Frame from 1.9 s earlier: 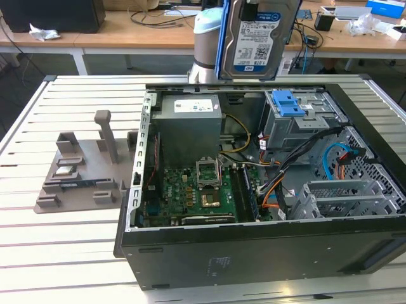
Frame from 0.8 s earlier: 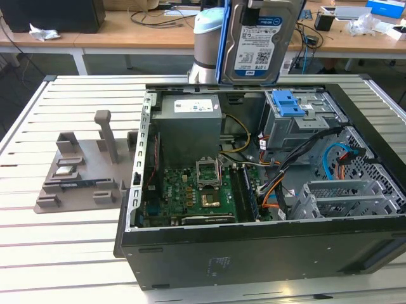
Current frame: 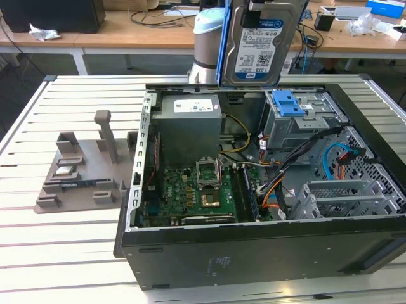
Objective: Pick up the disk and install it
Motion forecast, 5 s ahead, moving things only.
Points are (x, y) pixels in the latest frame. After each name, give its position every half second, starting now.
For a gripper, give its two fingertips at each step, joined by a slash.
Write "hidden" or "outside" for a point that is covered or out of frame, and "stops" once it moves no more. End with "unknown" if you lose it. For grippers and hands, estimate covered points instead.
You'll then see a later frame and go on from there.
hard disk in blue caddy: (259, 40) (261, 45) (262, 49) (263, 52) (265, 54) (266, 56) (267, 59) (269, 62) (270, 65) (271, 67) (272, 69)
gripper: (249, 21)/(254, 29) (251, 27)/(255, 36) (252, 30)/(257, 40) (252, 32)/(257, 42) (253, 35)/(258, 44) (254, 37)/(259, 47) (255, 40)/(260, 50) (256, 43)/(261, 53) (258, 46)/(263, 57) (259, 48)/(264, 59) (259, 51)/(265, 62)

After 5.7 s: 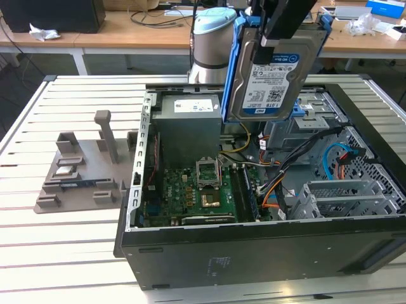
hard disk in blue caddy: (273, 72) (274, 75) (275, 77) (276, 80) (277, 83) (278, 86) (280, 90) (282, 95) (284, 101) (287, 107) (289, 111)
gripper: (260, 54)/(266, 65) (261, 56)/(267, 67) (262, 59)/(268, 71) (263, 61)/(269, 74) (264, 65)/(271, 77) (266, 68)/(272, 81) (267, 71)/(273, 84) (268, 75)/(275, 89) (270, 80)/(277, 95) (273, 86)/(280, 101) (275, 91)/(282, 107)

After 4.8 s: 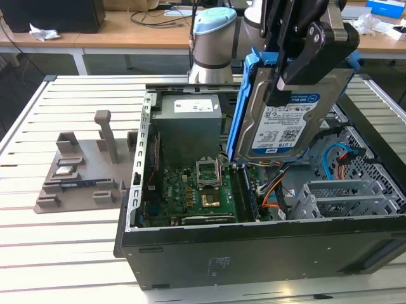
hard disk in blue caddy: (288, 110) (291, 112) (295, 112) (303, 112) (311, 112) (319, 112) (326, 112) (334, 113) (342, 113) (350, 115) (360, 119)
gripper: (274, 89)/(281, 105) (276, 92)/(283, 108) (280, 92)/(288, 108) (290, 92)/(298, 108) (300, 92)/(309, 108) (307, 92)/(316, 108) (313, 92)/(323, 108) (322, 92)/(332, 108) (331, 93)/(342, 108) (338, 94)/(349, 110) (349, 99)/(360, 115)

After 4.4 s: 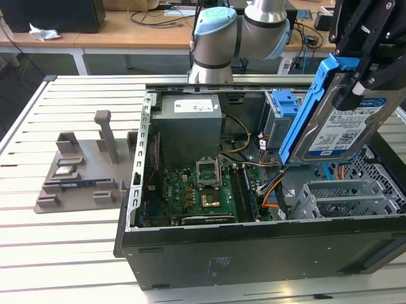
hard disk in blue caddy: (348, 114) (358, 119) (366, 122) (372, 124) (376, 126) (377, 127) (379, 128) (380, 129) (382, 130) (383, 135) (384, 139)
gripper: (336, 94)/(347, 109) (346, 98)/(358, 114) (355, 101)/(367, 117) (362, 103)/(375, 120) (366, 105)/(379, 122) (369, 107)/(381, 124) (369, 107)/(382, 124) (370, 107)/(383, 124) (374, 108)/(386, 125) (376, 114)/(388, 130) (376, 119)/(389, 135)

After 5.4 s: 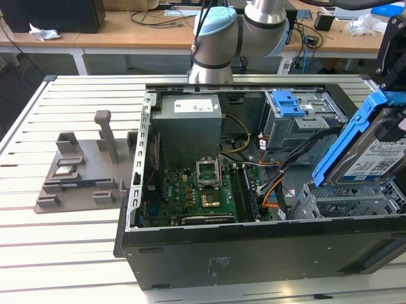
hard disk in blue caddy: (385, 143) (385, 144) (385, 144) (385, 144) (383, 147) (381, 149) (380, 149) (379, 149) (378, 149) (377, 151) (374, 156)
gripper: (376, 123)/(388, 139) (376, 123)/(387, 140) (376, 124)/(387, 140) (376, 124)/(387, 140) (374, 127)/(386, 143) (372, 129)/(384, 145) (373, 129)/(385, 144) (372, 130)/(384, 145) (369, 129)/(380, 144) (368, 131)/(379, 146) (367, 134)/(377, 149)

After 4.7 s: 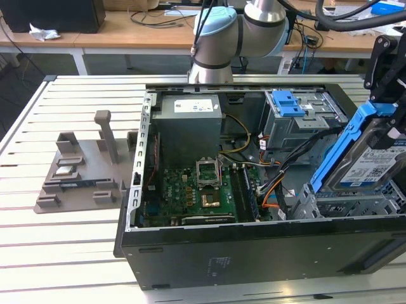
hard disk in blue caddy: (377, 151) (371, 159) (367, 165) (364, 170) (364, 171) (353, 182) (331, 203) stops
gripper: (368, 132)/(379, 147) (364, 136)/(375, 152) (357, 146)/(367, 161) (355, 150)/(364, 165) (355, 150)/(364, 165) (353, 148)/(366, 167) (353, 148)/(366, 167) (356, 154)/(361, 162) (358, 158)/(359, 158) (359, 159)/(359, 159) (369, 155)/(370, 156)

